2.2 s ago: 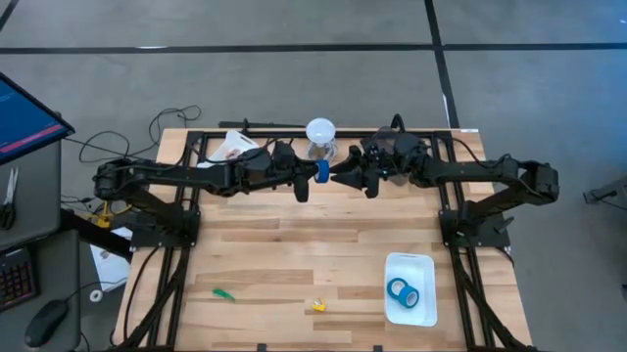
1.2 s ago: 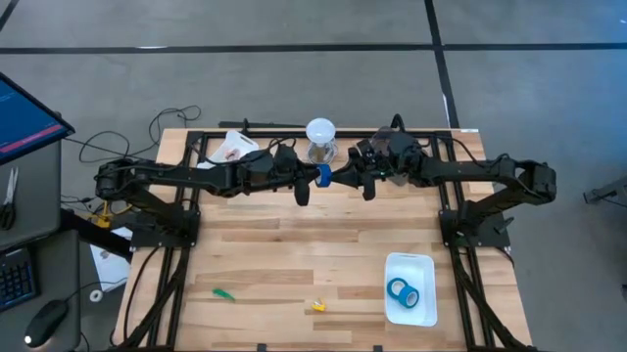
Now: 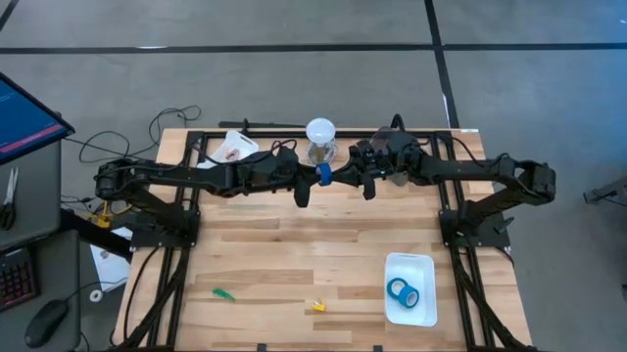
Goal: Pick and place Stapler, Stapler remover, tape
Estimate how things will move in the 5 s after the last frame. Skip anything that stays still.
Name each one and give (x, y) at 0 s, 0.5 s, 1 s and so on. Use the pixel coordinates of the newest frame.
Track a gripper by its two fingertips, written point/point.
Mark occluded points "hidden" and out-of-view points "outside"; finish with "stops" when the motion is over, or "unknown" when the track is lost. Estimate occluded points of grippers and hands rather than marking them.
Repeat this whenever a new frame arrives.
dark blue tape roll: (324, 174) (354, 180) (384, 187) (409, 208) (409, 227) (410, 250) (414, 272) stops
robot's left gripper: (321, 173)/(324, 178) (319, 171)/(322, 176) (310, 170)/(313, 175) (308, 164)/(311, 169) (306, 156)/(309, 161) (306, 156)/(309, 161) (306, 157)/(309, 162) (306, 157)/(309, 162) (306, 157)/(309, 162) (310, 166)/(311, 172) (313, 201)/(312, 208)
robot's right gripper: (329, 174)/(329, 173) (343, 165)/(343, 165) (389, 191)/(389, 191) (412, 207)/(412, 207) (410, 227)/(410, 227) (409, 251)/(410, 251) (412, 274)/(413, 274) (419, 272)/(420, 272) (415, 276)/(420, 275) (399, 264)/(405, 259) (381, 225)/(384, 220)

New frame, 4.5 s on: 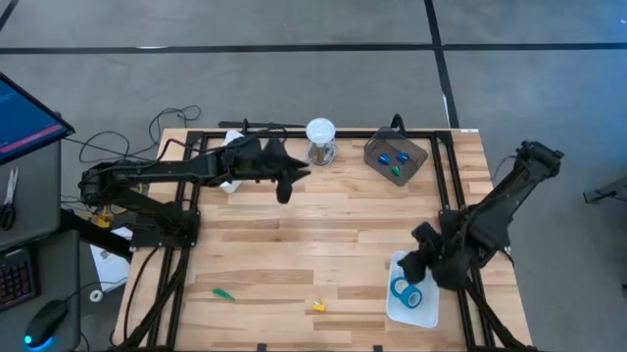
robot's left gripper: (310, 166)/(311, 172) (313, 201)/(312, 208) (299, 185)/(300, 193) (281, 198)/(280, 206) (271, 204)/(270, 212) (270, 205)/(269, 213) stops
robot's right gripper: (399, 264)/(405, 259) (381, 225)/(384, 220) (369, 243)/(368, 236) (341, 265)/(341, 258) (333, 302)/(331, 294) (326, 311)/(324, 303) (328, 314)/(325, 298) (322, 316)/(319, 302) (321, 312)/(318, 299) (324, 316)/(320, 303) (322, 310)/(321, 305)

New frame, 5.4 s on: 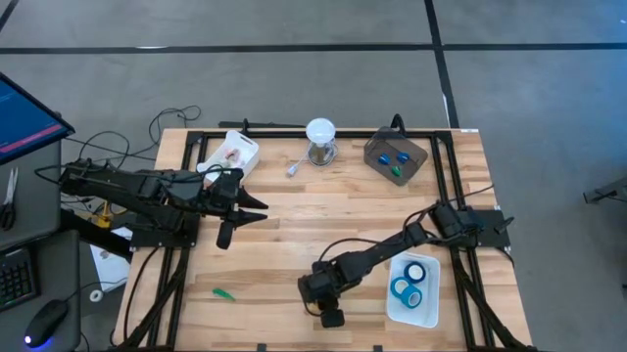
robot's right gripper: (322, 313)/(321, 308) (321, 314)/(321, 301) (317, 315)/(318, 302) (313, 314)/(316, 303) (317, 314)/(312, 303) (320, 300)/(310, 291) (324, 307)/(313, 299) (320, 307)/(310, 299) (318, 314)/(308, 306) (319, 314)/(311, 307) (315, 309)/(312, 306)

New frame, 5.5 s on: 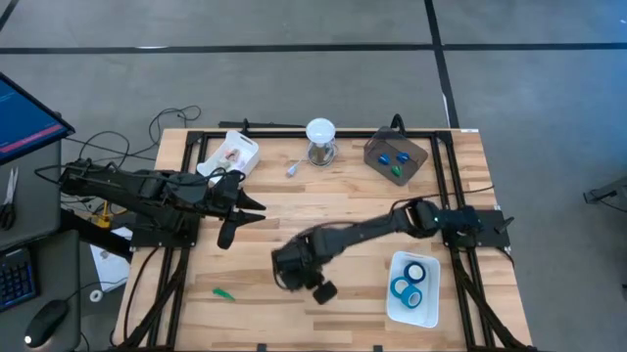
robot's left gripper: (266, 210)/(266, 217) (266, 210)/(266, 217) (266, 210)/(266, 217) (266, 203)/(267, 210) (265, 190)/(267, 198) stops
robot's right gripper: (306, 287)/(303, 284) (305, 245)/(303, 242) (319, 197)/(319, 193) (348, 165)/(348, 161) (381, 150)/(382, 147) (384, 152)/(386, 149) (383, 156)/(385, 154) (382, 157)/(387, 152) (380, 154)/(387, 145) (370, 138)/(375, 130) (356, 147)/(359, 139)

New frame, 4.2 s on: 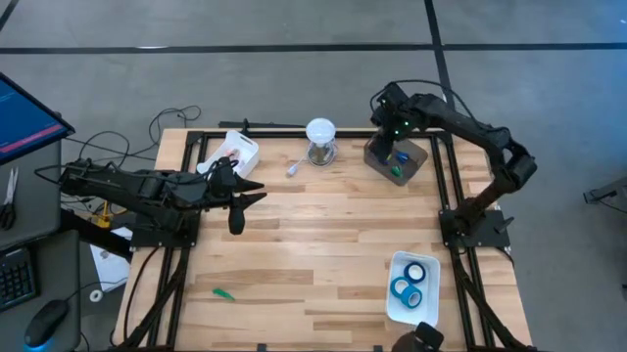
robot's left gripper: (265, 186)/(267, 194) (265, 186)/(267, 194) (265, 186)/(267, 194) (265, 186)/(267, 194) (265, 186)/(267, 194) (256, 217)/(256, 219) (234, 233)/(234, 234) (220, 263)/(220, 263) (216, 292)/(216, 292) (216, 292)/(214, 300) (220, 288)/(218, 299)
robot's right gripper: (376, 146)/(383, 137) (365, 139)/(370, 131) (352, 154)/(355, 147) (344, 168)/(347, 161) (329, 171)/(332, 164) (329, 181)/(331, 174) stops

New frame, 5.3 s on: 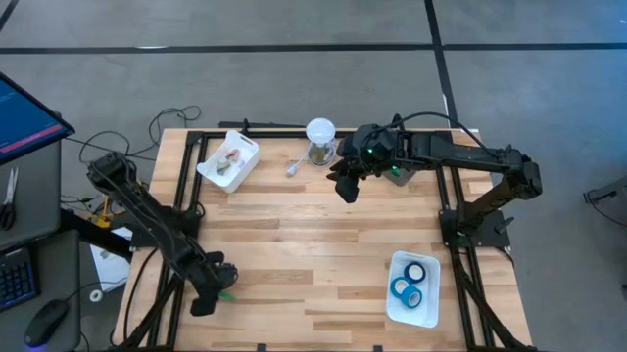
green staple remover: (223, 294) (223, 294) (225, 296) (225, 291) (235, 281) (251, 264) (273, 221) (298, 182) (332, 163) (357, 148) (371, 144)
robot's left gripper: (220, 290)/(217, 301) (221, 295)/(219, 303) (221, 299)/(220, 301) (225, 296)/(224, 298) (237, 285)/(237, 286) (252, 271)/(252, 272) (274, 224)/(274, 224) (295, 184)/(296, 184) (340, 160)/(340, 161) (364, 146)/(364, 146) (372, 146)/(372, 146)
robot's right gripper: (327, 177)/(330, 171) (327, 177)/(330, 171) (327, 177)/(330, 171) (332, 175)/(334, 168) (337, 160)/(339, 153) (352, 124)/(355, 116) (387, 138)/(390, 131) (408, 132)/(410, 127) (410, 128)/(412, 124) (404, 121)/(406, 117) (404, 121)/(406, 117)

